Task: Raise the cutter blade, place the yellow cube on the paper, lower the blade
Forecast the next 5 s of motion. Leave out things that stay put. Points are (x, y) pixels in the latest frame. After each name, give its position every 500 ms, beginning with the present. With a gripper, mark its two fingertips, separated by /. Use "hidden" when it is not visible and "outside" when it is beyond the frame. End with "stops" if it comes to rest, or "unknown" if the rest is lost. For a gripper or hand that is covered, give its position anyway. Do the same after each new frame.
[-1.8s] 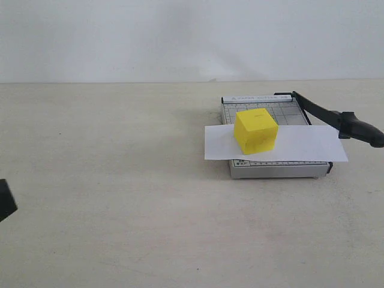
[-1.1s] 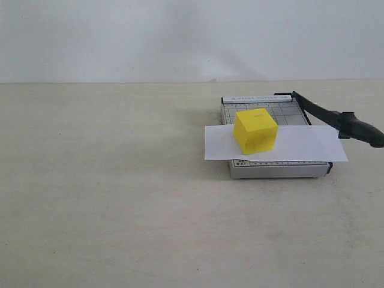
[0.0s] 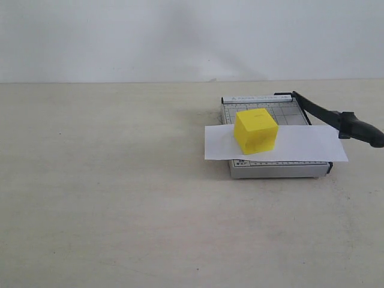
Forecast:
robot's right gripper: outside outside outside outside outside outside outside outside (374, 113)/outside (369, 134)/outside (374, 128)/outside

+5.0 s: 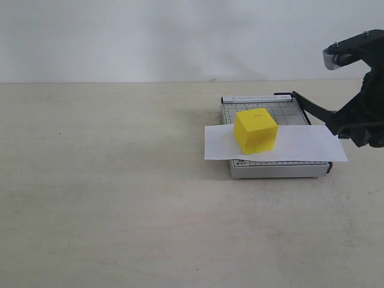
black paper cutter blade arm: (343, 122) (338, 148) (337, 155) stops
robot's right gripper: (374, 128)/outside (359, 168)/(377, 164) (355, 192)/(369, 189) (355, 198)/(368, 195) (350, 202)/(382, 194) (350, 196)/(383, 186) (351, 175)/outside (364, 150)/(378, 147) (370, 149)/(371, 149) (365, 162)/(365, 162) outside

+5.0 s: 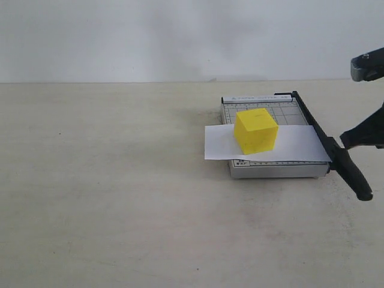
robot's right gripper: outside outside outside outside (375, 162)/(375, 162) (383, 141)/(383, 141) (372, 157)/(372, 157) outside (376, 172)/(376, 172) outside (383, 147)/(383, 147)

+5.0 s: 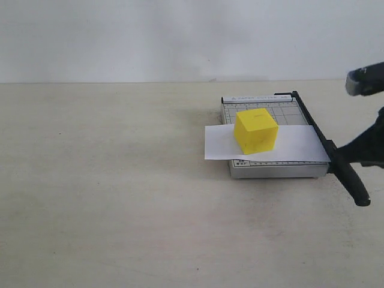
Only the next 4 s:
robot's right gripper: (383, 147)/(383, 147) (378, 171)/(378, 171) outside outside outside outside outside outside outside

